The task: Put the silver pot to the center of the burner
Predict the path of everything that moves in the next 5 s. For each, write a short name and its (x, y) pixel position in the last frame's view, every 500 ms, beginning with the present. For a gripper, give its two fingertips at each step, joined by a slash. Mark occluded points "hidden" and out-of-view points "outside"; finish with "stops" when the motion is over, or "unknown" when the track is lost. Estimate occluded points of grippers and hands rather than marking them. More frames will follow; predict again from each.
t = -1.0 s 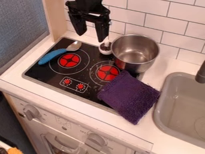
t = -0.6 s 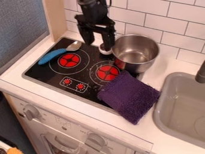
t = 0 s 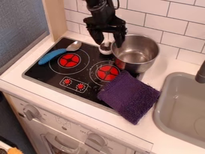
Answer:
silver pot: (135, 53) (135, 53) (136, 54) (139, 57) (142, 60) (141, 48) (106, 47) (79, 56) (64, 60) (64, 60) (66, 61)
black robot gripper: (99, 44)/(119, 47) (104, 49)/(123, 51) (112, 57)/(125, 59) (115, 58)/(124, 60) (119, 59)/(123, 60) (115, 47)/(119, 48) (81, 49)/(84, 49) (56, 58)/(60, 58) (44, 64)/(48, 64) (44, 63)/(50, 63) (42, 61)/(59, 63)

